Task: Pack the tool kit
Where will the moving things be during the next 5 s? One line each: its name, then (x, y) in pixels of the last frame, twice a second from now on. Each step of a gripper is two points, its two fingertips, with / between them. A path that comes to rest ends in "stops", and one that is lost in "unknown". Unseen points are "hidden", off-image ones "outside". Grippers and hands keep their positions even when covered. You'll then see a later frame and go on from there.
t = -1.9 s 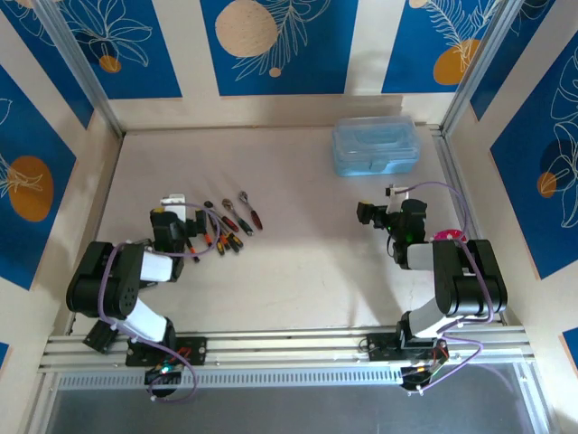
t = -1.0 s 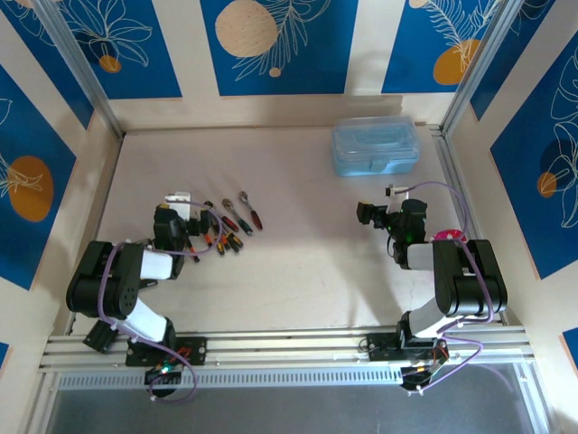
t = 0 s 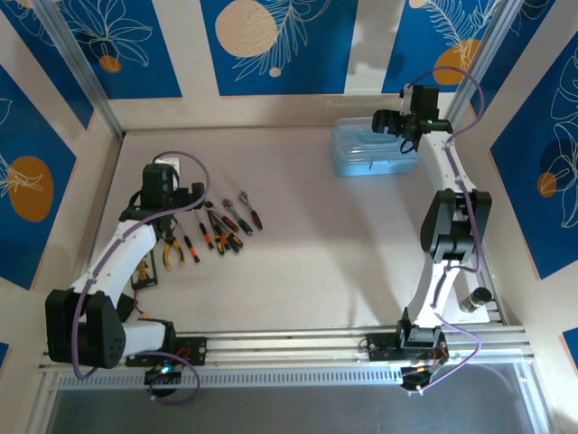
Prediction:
blue plastic toolbox with clear lid: (376, 146) (376, 146) (369, 146) (339, 184) (338, 190) (342, 191) (331, 201) (330, 201) (331, 201) (331, 200) (322, 197)
robot's left gripper: (162, 191)/(196, 190) (168, 204)/(201, 203) (181, 209)/(213, 209) (219, 203)/(249, 209) (262, 198)/(290, 206) (274, 187)/(301, 193) (274, 174)/(301, 180) (263, 177)/(289, 181) (274, 201)/(295, 197) (286, 194)/(305, 189) (291, 189)/(309, 183)
robot's right gripper: (381, 122)/(411, 125) (394, 130)/(423, 135) (384, 141)/(410, 147) (355, 185)/(383, 195) (356, 172)/(387, 177) (339, 165)/(365, 164) (330, 201)/(357, 202) (331, 185)/(359, 188) (333, 189)/(355, 192) (334, 188)/(354, 192) (331, 186)/(341, 194)

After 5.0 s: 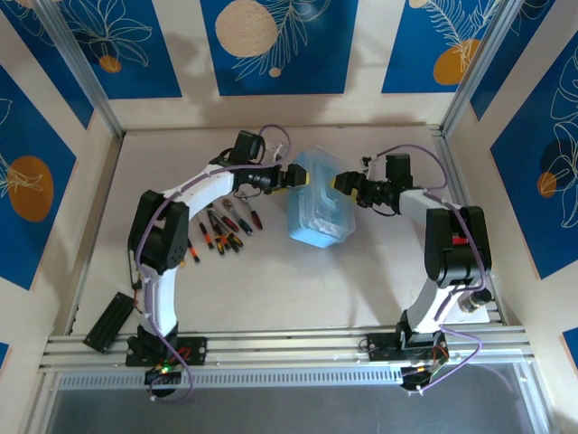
robot's left gripper: (291, 189)/(309, 184) (290, 179)/(309, 175) (296, 174)/(316, 171) (295, 175)/(316, 173) (292, 176)/(314, 175) (295, 179)/(317, 176) (299, 178)/(320, 173) (304, 177)/(321, 170) (305, 175)/(320, 170) (306, 175)/(319, 170) (302, 177)/(314, 175)
robot's right gripper: (331, 186)/(342, 194) (329, 185)/(337, 196) (332, 193)/(341, 206) (337, 186)/(354, 200) (335, 174)/(349, 182) (326, 173)/(335, 178) (323, 171)/(329, 175) (326, 167)/(331, 170) (328, 165)/(333, 168) stops

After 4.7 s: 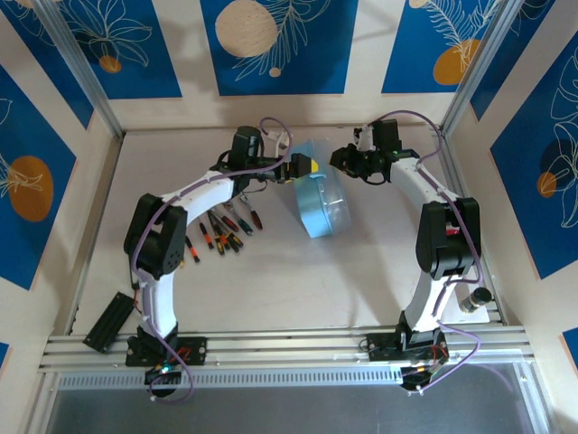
robot's left gripper: (305, 175)/(318, 170) (299, 178)/(312, 177) (296, 203)/(311, 199) (287, 195)/(304, 192) (271, 200)/(294, 199) (270, 200)/(292, 199) (284, 183)/(303, 180) (296, 178)/(312, 174) (307, 174)/(323, 170) (312, 168)/(327, 164) (318, 164)/(332, 160)
robot's right gripper: (329, 164)/(333, 167) (322, 161)/(326, 164) (311, 172)/(316, 175) (322, 174)/(347, 180) (319, 187)/(347, 189) (326, 185)/(345, 187) (331, 179)/(346, 185) (332, 177)/(345, 184) (332, 177)/(346, 185) (336, 169)/(359, 177) (328, 181)/(356, 174)

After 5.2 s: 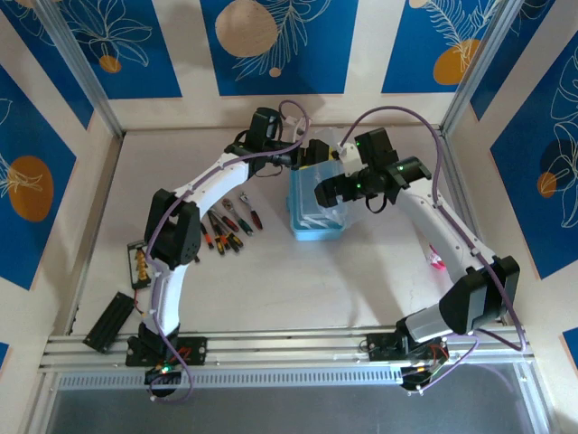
robot's left gripper: (320, 162)/(334, 158) (323, 160)/(337, 155) (322, 159)/(336, 154) (269, 169)/(289, 162) (270, 202)/(294, 201) (269, 204)/(293, 204) (269, 206)/(293, 205) (270, 208)/(294, 207) (271, 209)/(295, 208) (265, 190)/(291, 191) (223, 198)/(254, 199)
robot's right gripper: (322, 196)/(350, 184) (317, 209)/(347, 192) (325, 203)/(350, 189) (331, 199)/(355, 187) (334, 198)/(358, 188) (349, 195)/(375, 187) (368, 198)/(391, 196) (375, 198)/(394, 199) (386, 202)/(387, 202) (364, 194)/(395, 195) (326, 202)/(356, 195)

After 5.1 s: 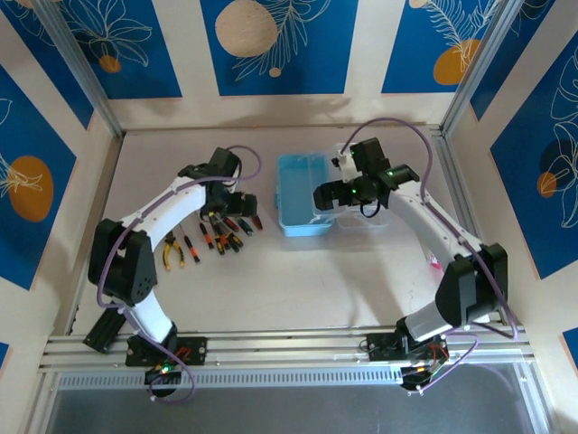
yellow-handled pliers: (172, 249) (172, 249) (172, 249) (172, 249) (172, 249) (175, 247) (180, 239) (205, 200) (267, 179) (287, 173) (293, 171)
robot's left gripper: (217, 210)/(248, 211) (193, 231)/(223, 226) (169, 236)/(193, 227) (159, 257)/(174, 252) (162, 260)/(173, 257) (170, 258)/(172, 257) (170, 256)/(172, 255) (185, 221)/(186, 221) (271, 187)/(272, 187) (284, 186)/(285, 186) (278, 184)/(286, 182)
robot's right gripper: (320, 201)/(349, 194) (306, 191)/(333, 181) (305, 188)/(332, 179) (307, 188)/(334, 180) (307, 190)/(334, 182) (309, 191)/(336, 183) (310, 192)/(338, 182) (307, 192)/(335, 182) (288, 181)/(305, 177) (290, 185)/(297, 184) (294, 182)/(296, 182)

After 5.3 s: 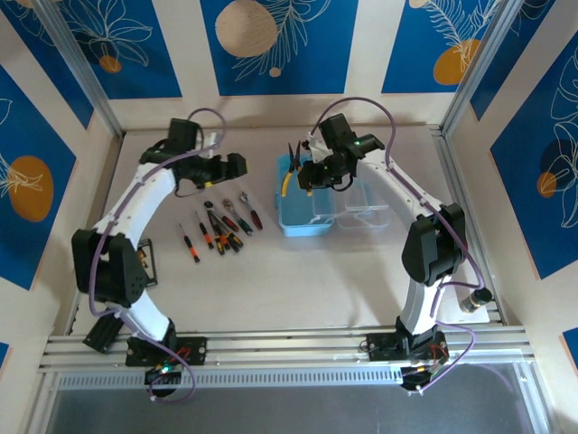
yellow-handled pliers: (296, 171) (294, 190) (293, 192) (293, 200) stops
robot's left gripper: (222, 180)/(247, 172) (194, 213)/(223, 206) (194, 215)/(224, 207) (194, 214)/(224, 207) (185, 227)/(216, 221) (193, 224)/(215, 220) (200, 209)/(218, 205) (201, 210)/(216, 207) (207, 209)/(215, 207) (208, 208)/(216, 207) (211, 203)/(218, 203)
robot's right gripper: (301, 185)/(304, 185) (299, 201)/(302, 201) (293, 200)/(296, 200) (282, 196)/(295, 195) (272, 188)/(300, 183) (293, 192)/(323, 185) (300, 192)/(330, 186) (302, 191)/(332, 185) (306, 194)/(335, 189) stops

